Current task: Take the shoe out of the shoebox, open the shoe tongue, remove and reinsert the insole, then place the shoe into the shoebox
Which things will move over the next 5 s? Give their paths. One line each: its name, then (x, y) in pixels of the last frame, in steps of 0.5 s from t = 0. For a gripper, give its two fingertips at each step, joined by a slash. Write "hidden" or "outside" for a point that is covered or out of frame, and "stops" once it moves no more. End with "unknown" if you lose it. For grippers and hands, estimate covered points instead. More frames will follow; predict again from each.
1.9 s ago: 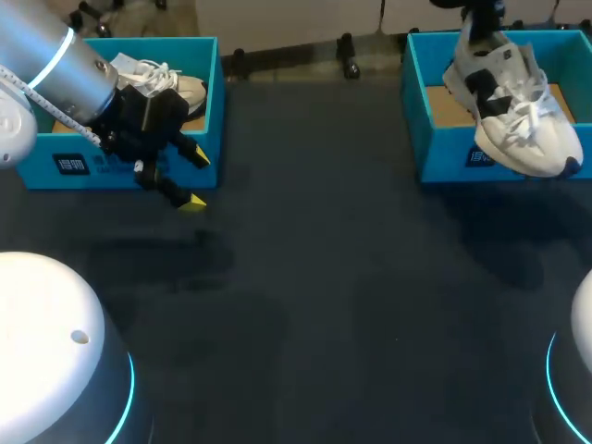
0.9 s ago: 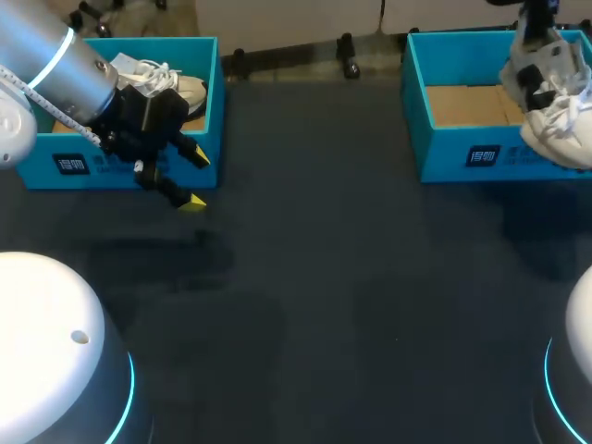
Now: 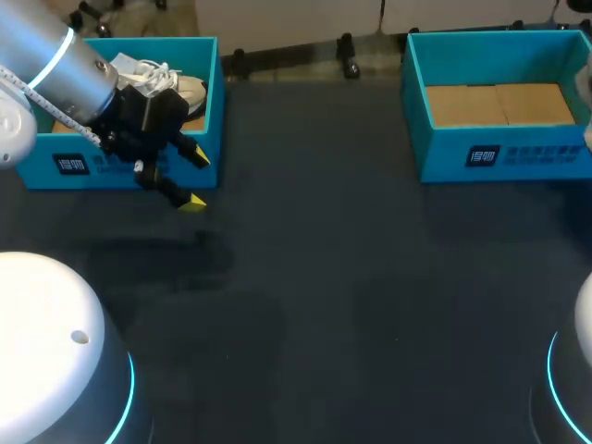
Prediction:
white sneaker with black patches: (590, 106) (582, 112) (562, 89) (547, 67) (543, 62) (538, 61) (530, 74) (523, 87) (520, 93) (518, 100) (517, 105)

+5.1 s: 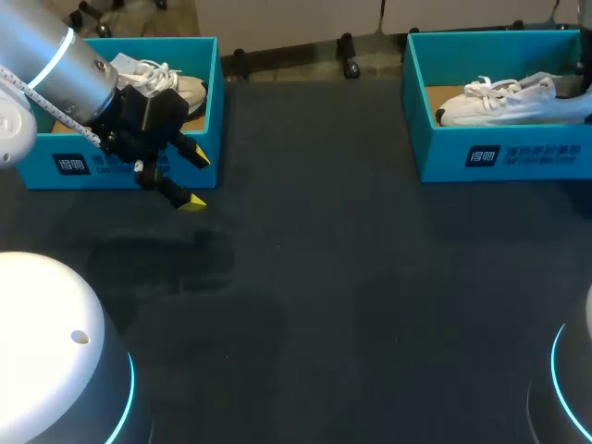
white sneaker with black patches: (517, 106) (516, 115) (516, 122) stops
robot's right gripper: outside (590, 111)/outside (589, 123)/outside (587, 128)/outside (583, 128)/outside (584, 119)/outside (578, 105)/outside (568, 96)/outside (564, 100)/outside (562, 115)/outside (556, 123)/outside

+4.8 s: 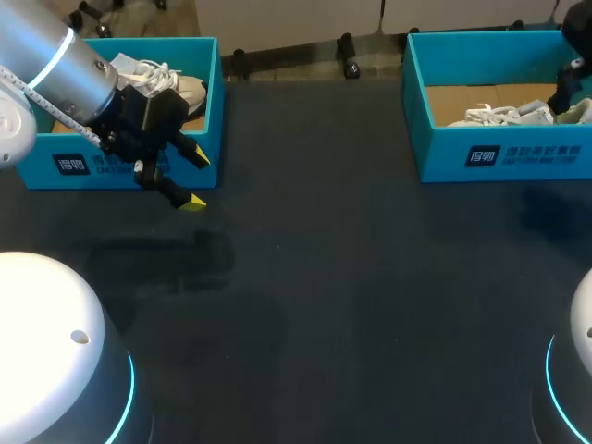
robot's left gripper: (204, 168)/(201, 205) (204, 168)/(201, 205) (190, 158)/(187, 197) (155, 142)/(133, 183) (133, 128)/(92, 158) (135, 127)/(92, 151) (106, 117)/(57, 137) (82, 116)/(29, 123) (64, 107)/(13, 106) (57, 85)/(8, 87) (54, 68)/(6, 71)

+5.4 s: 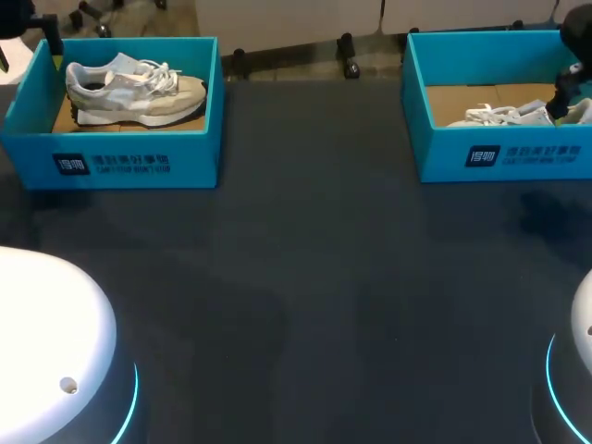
robot's left gripper: (54, 66)/(7, 69) (55, 63)/(9, 66) (58, 65)/(17, 67) (70, 64)/(31, 63) (78, 62)/(39, 61) (79, 67)/(50, 67) (80, 71)/(57, 72) (83, 76)/(59, 76) (84, 85)/(60, 85) (85, 89)/(60, 89) (85, 95)/(65, 95)

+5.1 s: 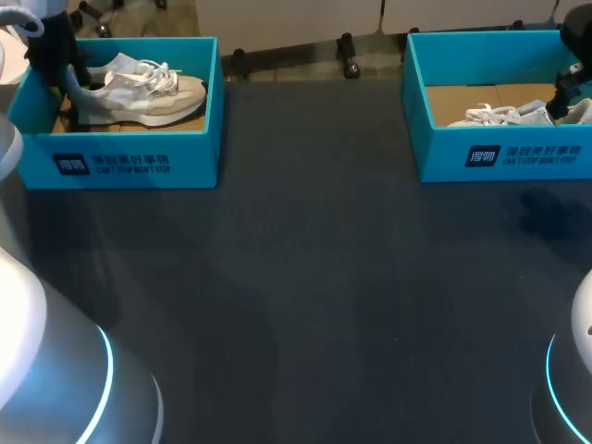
beige and white sneaker: (135, 94) (134, 94) (131, 97) (123, 75) (115, 52) (112, 27) (121, 15) (133, 25) (146, 48) (163, 74) (184, 101)
robot's left gripper: (84, 95)/(65, 95) (81, 94)/(65, 95) (76, 91)/(64, 91) (68, 80)/(61, 80) (53, 54)/(46, 54) (49, 27)/(41, 26) (51, 9)/(43, 9) (61, 23)/(52, 22) (68, 47)/(59, 46) (78, 76)/(68, 74) (100, 97)/(90, 96)

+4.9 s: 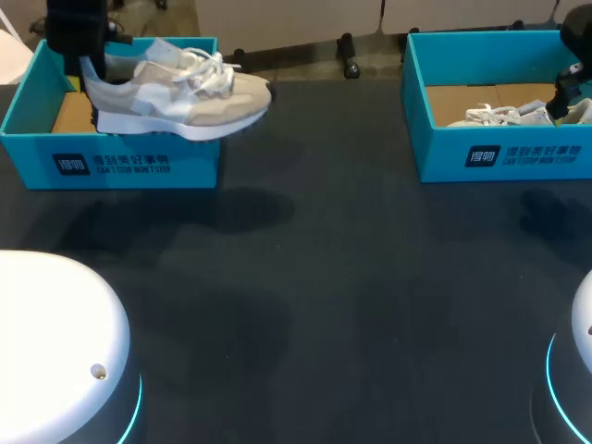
beige and white sneaker: (176, 95) (216, 122) (253, 142) (254, 143) (260, 141) (284, 155) (310, 187) (318, 218) (317, 246) (315, 266) (315, 272)
robot's left gripper: (93, 92)/(84, 91) (130, 112)/(121, 111) (164, 127)/(155, 126) (166, 128)/(157, 127) (167, 137)/(158, 137) (195, 160)/(186, 160) (218, 185)/(209, 185) (225, 219)/(216, 219) (226, 246)/(216, 246) (230, 272)/(221, 272) (234, 279)/(226, 280)

